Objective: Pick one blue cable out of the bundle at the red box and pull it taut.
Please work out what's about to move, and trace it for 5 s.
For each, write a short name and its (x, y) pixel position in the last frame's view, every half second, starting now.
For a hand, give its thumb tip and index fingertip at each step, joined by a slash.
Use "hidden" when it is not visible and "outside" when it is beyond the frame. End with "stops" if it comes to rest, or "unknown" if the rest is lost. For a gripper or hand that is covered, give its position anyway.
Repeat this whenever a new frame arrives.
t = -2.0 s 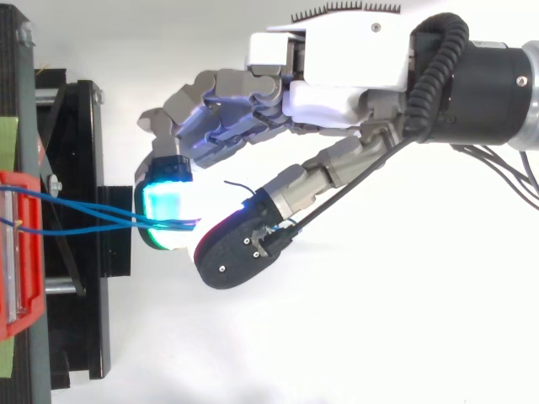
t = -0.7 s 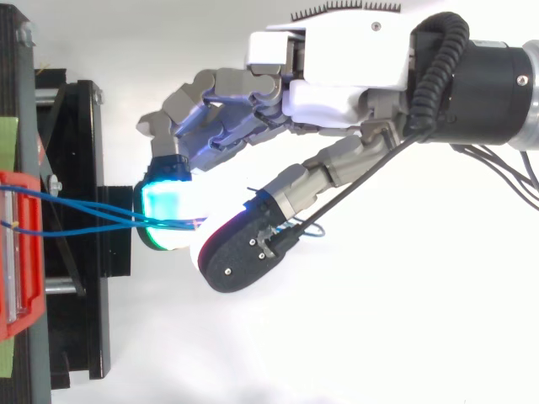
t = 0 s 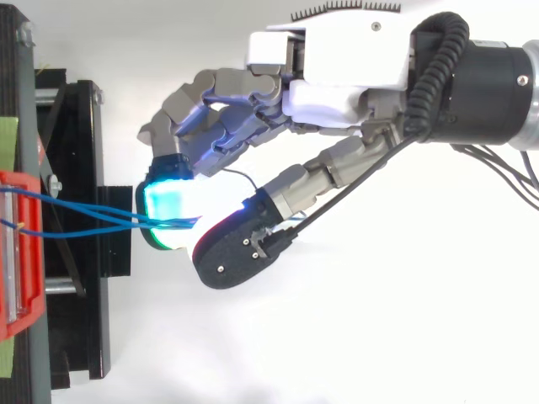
five-fingered robot hand: (202, 271)/(166, 242) (202, 272)/(166, 242) (204, 273)/(165, 243) (208, 277)/(164, 243) (205, 274)/(163, 243) (200, 268)/(164, 243) (203, 271)/(165, 242) (215, 281)/(165, 243) (203, 269)/(165, 243) (204, 272)/(165, 241) (208, 275)/(165, 241)

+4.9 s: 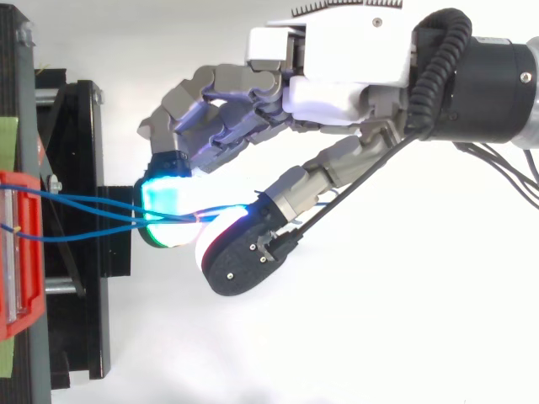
five-fingered robot hand: (210, 277)/(165, 241) (202, 268)/(166, 240) (206, 272)/(166, 240) (199, 265)/(166, 242) (200, 270)/(166, 242) (199, 272)/(166, 243) (198, 273)/(166, 245) (208, 282)/(166, 246) (211, 286)/(164, 246) (195, 267)/(166, 247) (196, 270)/(166, 245)

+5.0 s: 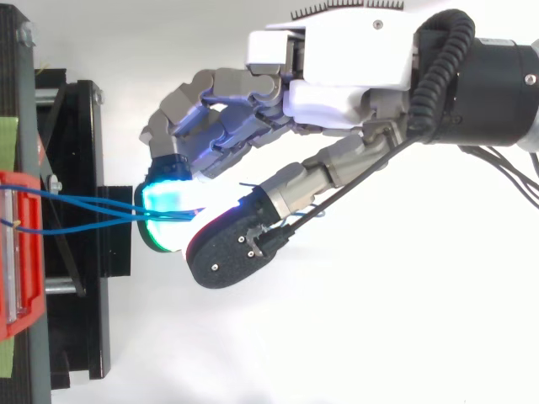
five-fingered robot hand: (196, 270)/(166, 245) (197, 272)/(165, 245) (199, 273)/(163, 246) (192, 265)/(163, 246) (185, 258)/(163, 246) (185, 259)/(163, 246) (192, 268)/(162, 246) (194, 270)/(162, 246) (191, 266)/(163, 246) stops

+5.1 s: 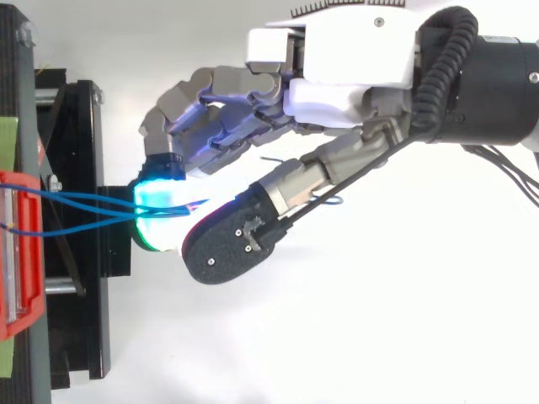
five-fingered robot hand: (192, 265)/(160, 244) (180, 254)/(159, 244) (180, 249)/(159, 244) (173, 243)/(161, 243) (175, 249)/(161, 244) (174, 251)/(161, 245) (180, 260)/(161, 247) (182, 264)/(162, 247) stops

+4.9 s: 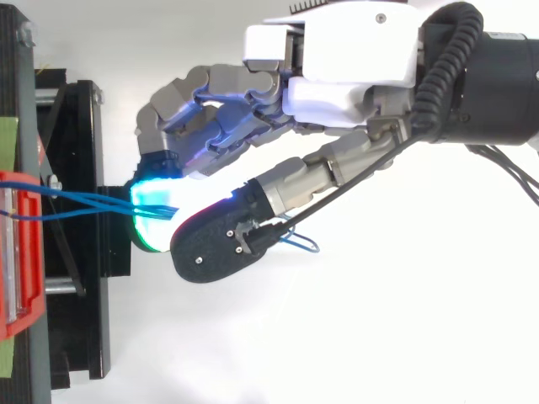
five-fingered robot hand: (180, 264)/(157, 245) (183, 268)/(157, 246) (185, 270)/(159, 247) (186, 269)/(162, 246) (180, 257)/(159, 245) (178, 259)/(160, 246) (181, 268)/(159, 246) (200, 288)/(157, 248) (189, 278)/(159, 250) (190, 280)/(159, 251) (201, 292)/(157, 252)

